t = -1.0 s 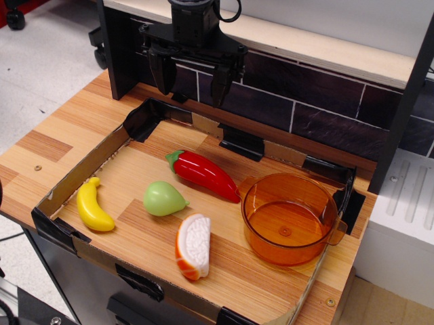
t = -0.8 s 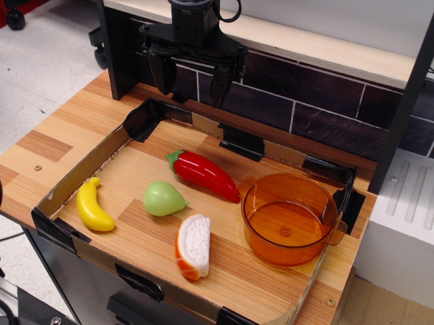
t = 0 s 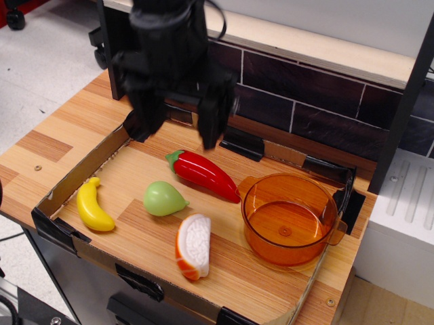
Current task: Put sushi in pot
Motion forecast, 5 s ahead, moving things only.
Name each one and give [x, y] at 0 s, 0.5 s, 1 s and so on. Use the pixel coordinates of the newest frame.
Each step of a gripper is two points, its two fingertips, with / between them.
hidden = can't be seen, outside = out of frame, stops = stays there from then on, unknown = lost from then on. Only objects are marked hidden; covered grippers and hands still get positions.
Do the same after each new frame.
orange and white salmon sushi: [193, 246] [193, 246] [193, 246] [193, 246] [196, 248] [215, 226] [254, 192] [281, 190] [283, 198] [295, 210] [308, 223]
black robot gripper: [151, 133]/[209, 149] [140, 202]/[204, 218] [159, 251]/[222, 263] [159, 265]/[220, 277] [170, 269]/[216, 279] [188, 250]/[237, 257] [225, 219]/[276, 222] [255, 216]/[304, 219] [258, 221]/[304, 225] [241, 190]/[303, 193] [225, 160]/[302, 161]

